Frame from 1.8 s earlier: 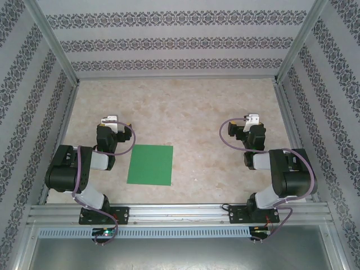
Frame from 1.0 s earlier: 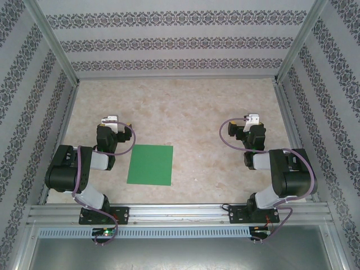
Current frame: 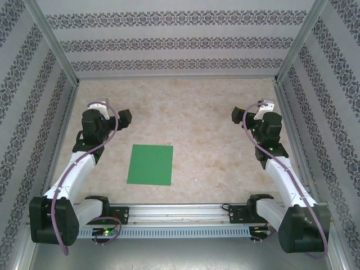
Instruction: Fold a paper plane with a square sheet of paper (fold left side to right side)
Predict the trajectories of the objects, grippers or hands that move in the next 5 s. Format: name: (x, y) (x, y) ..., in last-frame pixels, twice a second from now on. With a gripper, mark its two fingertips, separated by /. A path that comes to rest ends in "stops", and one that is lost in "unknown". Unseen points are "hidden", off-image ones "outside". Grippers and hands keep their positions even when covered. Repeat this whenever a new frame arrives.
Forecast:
green square paper sheet: (150, 164) (153, 163) (156, 161) (160, 156) (166, 149) (171, 141) (173, 138) stops
robot's left gripper: (109, 114)/(127, 111) (140, 151)/(156, 150) (149, 164)/(160, 162) (159, 156)/(168, 155) (169, 140)/(179, 138) (169, 136)/(179, 135) (156, 147)/(163, 145) (160, 147)/(164, 146) (162, 146)/(166, 145) stops
robot's right gripper: (237, 108)/(256, 112) (223, 124)/(237, 130) (223, 127)/(238, 133) (224, 128)/(239, 134) (224, 129)/(240, 135) (223, 127)/(239, 132) (194, 123)/(211, 123) (181, 124)/(197, 122) (178, 127)/(193, 125) (176, 129)/(191, 126) (174, 134)/(185, 131)

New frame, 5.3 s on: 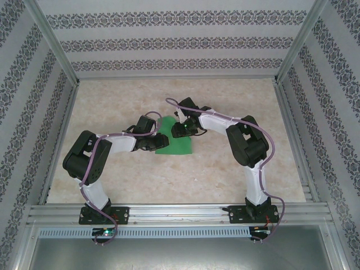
green square paper sheet: (173, 136) (177, 134) (190, 121) (189, 119) (181, 123) (177, 125) (176, 136) (175, 144) (175, 144) (178, 144) (182, 144)
robot's left gripper: (164, 145)/(168, 143) (153, 140)/(161, 137) (144, 126)/(154, 126) (153, 118)/(158, 122) (162, 120)/(163, 123) (163, 123)/(163, 123) (162, 136)/(162, 136) (161, 142)/(161, 142) (161, 141)/(161, 141) (163, 141)/(167, 139) (175, 140)/(181, 138)
robot's right gripper: (175, 136)/(182, 134) (179, 134)/(182, 134) (191, 118)/(193, 118) (188, 119)/(189, 119) (181, 125)/(181, 125) (182, 123)/(184, 122) (191, 120)/(197, 121) (193, 135)/(195, 136) (194, 143)/(194, 143) stops

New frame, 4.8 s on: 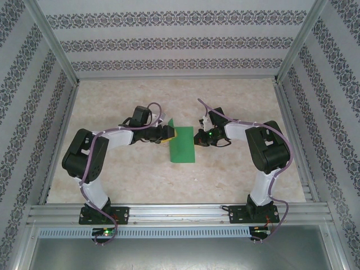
robot's left gripper: (171, 138)/(176, 136) (178, 140)/(181, 138) (180, 141)/(180, 141) (180, 141)/(180, 141) (181, 141)/(181, 141) (179, 140)/(181, 139) (170, 140)/(177, 139) (174, 140)/(181, 138) (176, 142)/(181, 141) stops
robot's right gripper: (194, 144)/(194, 144) (194, 144)/(194, 144) (193, 144)/(195, 144) (191, 134)/(196, 137) (185, 138)/(189, 141) (186, 137)/(186, 137) (190, 138)/(190, 138) (191, 139)/(191, 139) (191, 142)/(193, 142) (202, 138)/(207, 140) (205, 139)/(210, 141)

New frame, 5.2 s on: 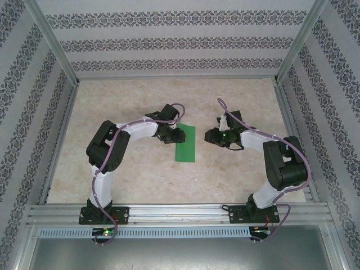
robot's left gripper: (176, 142)/(183, 142) (176, 142)/(183, 142) (176, 142)/(184, 142) (176, 142)/(183, 142) (176, 142)/(183, 142) (176, 142)/(183, 142) (176, 142)/(183, 142) (175, 142)/(184, 141) (174, 138)/(180, 138) (183, 142)/(184, 142) (177, 144)/(177, 144)
robot's right gripper: (205, 139)/(210, 141) (204, 140)/(209, 141) (203, 140)/(209, 142) (203, 140)/(208, 142) (202, 141)/(207, 143) (197, 142)/(200, 143) (191, 145)/(192, 145) stops

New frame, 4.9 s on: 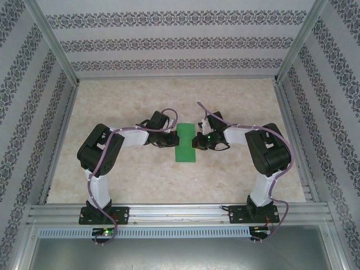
robot's left gripper: (179, 143)/(179, 143) (175, 144)/(175, 144) (182, 138)/(182, 138) (182, 145)/(182, 145) (183, 145)/(183, 145) (183, 145)/(183, 145) (183, 145)/(183, 145) (180, 150)/(180, 150) (176, 157)/(176, 157) (182, 148)/(182, 148) (183, 154)/(183, 154)
robot's right gripper: (192, 147)/(192, 147) (192, 147)/(192, 147) (192, 147)/(192, 147) (192, 147)/(192, 147) (192, 147)/(192, 147) (187, 137)/(187, 137) (186, 138)/(186, 138) stops

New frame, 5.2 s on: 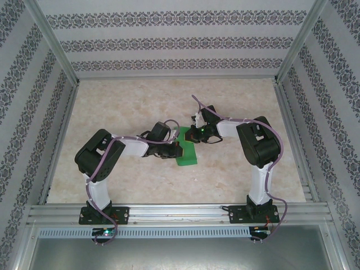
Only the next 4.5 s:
robot's left gripper: (183, 155)/(183, 155) (181, 162)/(181, 162) (179, 167)/(179, 167) (178, 157)/(178, 157) (183, 150)/(183, 150) (183, 151)/(183, 151) (183, 151)/(183, 151) (183, 150)/(183, 150) (180, 143)/(180, 143) (181, 144)/(181, 144)
robot's right gripper: (185, 140)/(186, 140) (185, 140)/(186, 140) (185, 140)/(186, 140) (186, 140)/(186, 140) (186, 140)/(186, 140) (187, 138)/(188, 138) (188, 151)/(188, 151) (188, 157)/(188, 157) stops

